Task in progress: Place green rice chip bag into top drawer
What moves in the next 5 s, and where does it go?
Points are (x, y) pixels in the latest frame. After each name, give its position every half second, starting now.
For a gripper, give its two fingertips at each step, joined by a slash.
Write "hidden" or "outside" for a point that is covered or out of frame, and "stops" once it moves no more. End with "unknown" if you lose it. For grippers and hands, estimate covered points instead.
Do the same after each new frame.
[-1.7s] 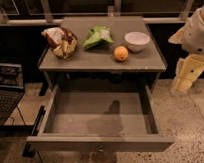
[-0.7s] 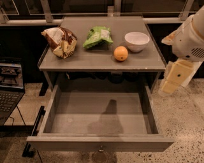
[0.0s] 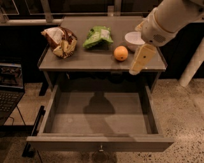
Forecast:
robot gripper with tan fingers: (134, 73)/(135, 29) (128, 68)/(131, 26) (123, 63)/(127, 23) (118, 57)/(122, 18) (112, 49)/(119, 14) (108, 44)/(118, 14) (104, 44)/(114, 14) (98, 44)/(108, 15) (95, 45)/(105, 17) (97, 46)/(105, 18) (98, 47)/(105, 19)

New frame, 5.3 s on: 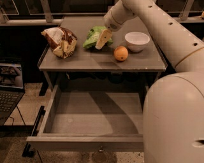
green rice chip bag: (98, 38) (98, 38) (98, 38) (96, 38) (93, 38) (93, 37) (92, 37) (92, 37) (92, 32) (93, 27) (94, 27)
robot gripper with tan fingers: (98, 48)/(105, 20) (97, 50)/(103, 22) (96, 53)/(102, 26) (96, 51)/(101, 29) (97, 48)/(100, 33) (98, 45)/(99, 36) (98, 44)/(99, 37) (98, 40)/(99, 33) (98, 32)/(99, 25) (100, 26)/(100, 19) (102, 25)/(103, 18)

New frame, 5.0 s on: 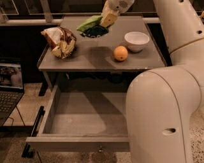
green rice chip bag: (94, 27) (99, 36) (99, 44) (99, 46) (99, 50) (100, 58) (99, 72) (101, 79) (103, 85) (111, 97) (116, 102)
robot gripper with tan fingers: (102, 25)/(103, 18) (107, 35)/(108, 27) (108, 42)/(109, 34) (107, 44)/(108, 36) (108, 48)/(109, 41) (110, 58)/(111, 51) (109, 75)/(111, 68) (110, 86)/(112, 79) (114, 95)/(115, 88) (119, 101)/(120, 95) (123, 105)/(124, 100)

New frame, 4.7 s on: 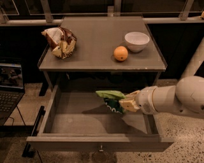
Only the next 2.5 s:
green rice chip bag: (113, 101) (117, 103) (121, 105) (121, 105) (120, 105) (117, 114)
robot gripper with tan fingers: (120, 103)/(121, 97) (124, 106)/(125, 101) (128, 109)/(129, 104) (128, 109)/(129, 104) (127, 110)/(129, 103) (121, 117)/(138, 99)

